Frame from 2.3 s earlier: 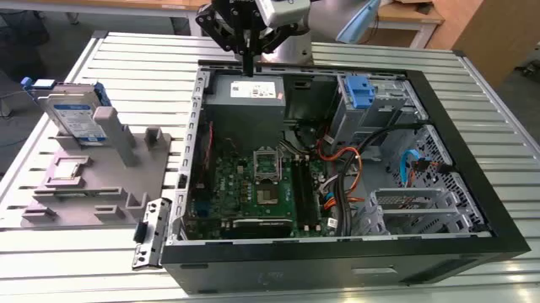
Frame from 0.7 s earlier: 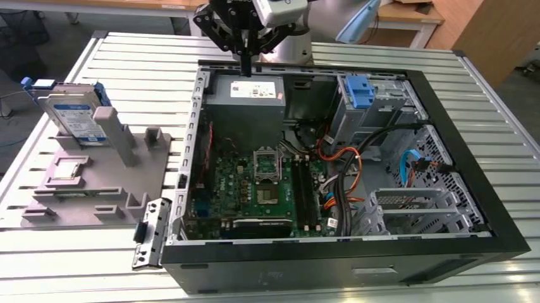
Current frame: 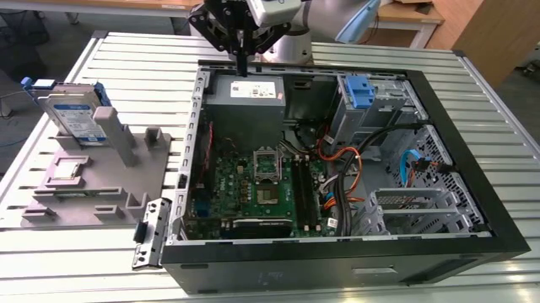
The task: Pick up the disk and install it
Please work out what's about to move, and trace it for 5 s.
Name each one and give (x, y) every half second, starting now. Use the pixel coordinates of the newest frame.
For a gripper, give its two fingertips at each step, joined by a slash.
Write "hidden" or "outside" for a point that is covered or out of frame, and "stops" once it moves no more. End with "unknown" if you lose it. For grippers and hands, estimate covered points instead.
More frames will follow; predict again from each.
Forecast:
gripper: (244, 75)/(243, 75) (243, 75)/(242, 75) (241, 75)/(240, 75) (237, 75)/(237, 75) (234, 75)/(233, 75) (231, 75)/(231, 75) (231, 75)/(230, 75) (230, 75)/(230, 75) (228, 75)/(227, 75) stops

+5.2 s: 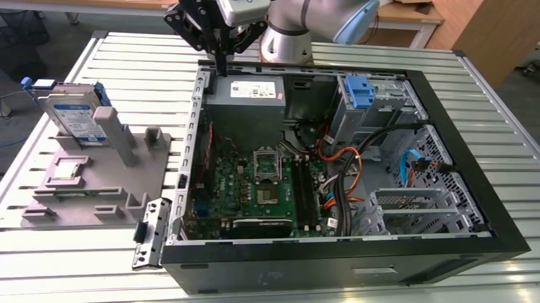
gripper: (224, 75)/(224, 75) (224, 75)/(223, 75) (220, 75)/(220, 75) (214, 74)/(213, 74) (206, 74)/(206, 74) (198, 74)/(197, 74) (190, 74)/(190, 74) (185, 74)/(185, 74) stops

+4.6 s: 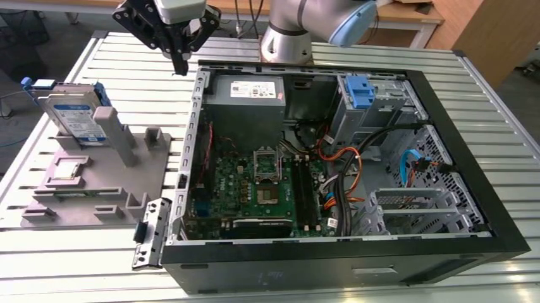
gripper: (184, 74)/(183, 74) (182, 74)/(182, 74) (179, 74)/(178, 74) (177, 74)/(177, 74) (176, 74)/(176, 74) (173, 74)/(173, 74) (170, 74)/(170, 74) (168, 74)/(167, 74) stops

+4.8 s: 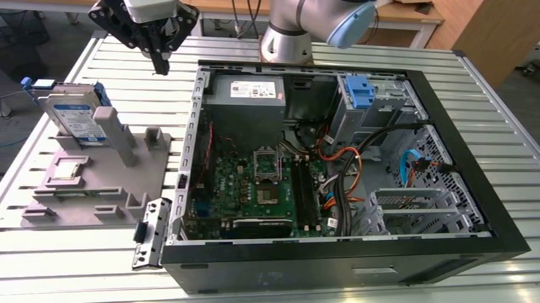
gripper: (165, 74)/(164, 74) (163, 74)/(162, 74) (160, 74)/(160, 74) (158, 74)/(157, 73) (156, 73)/(155, 73) (155, 73)/(154, 73) (146, 73)/(145, 73) (144, 73)/(144, 73) (142, 73)/(141, 73) (137, 73)/(137, 73) (133, 73)/(132, 73)

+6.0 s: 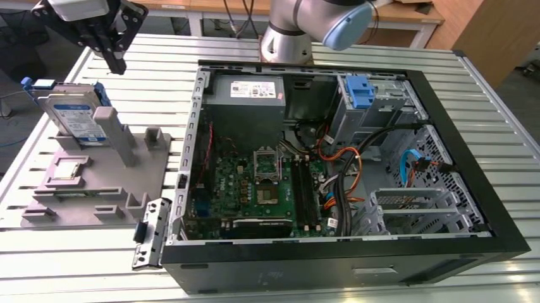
gripper: (122, 74)/(121, 74) (117, 74)/(117, 74) (112, 74)/(111, 74) (106, 74)/(106, 74) (101, 74)/(101, 74) (95, 74)/(95, 74) (88, 74)/(88, 74) (82, 74)/(82, 74) (77, 74)/(77, 74) (73, 74)/(72, 74) (69, 74)/(68, 74)

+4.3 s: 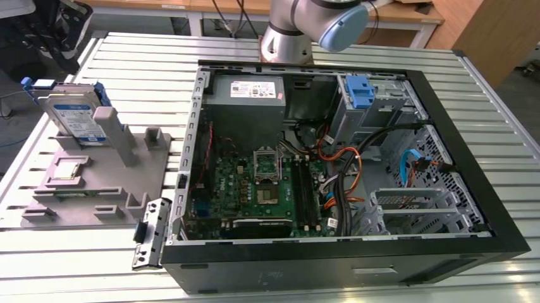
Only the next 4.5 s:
gripper: (74, 74)/(74, 74) (71, 74)/(70, 74) (66, 74)/(66, 74) (63, 74)/(62, 74) (58, 74)/(58, 74) (54, 75)/(53, 74) stops

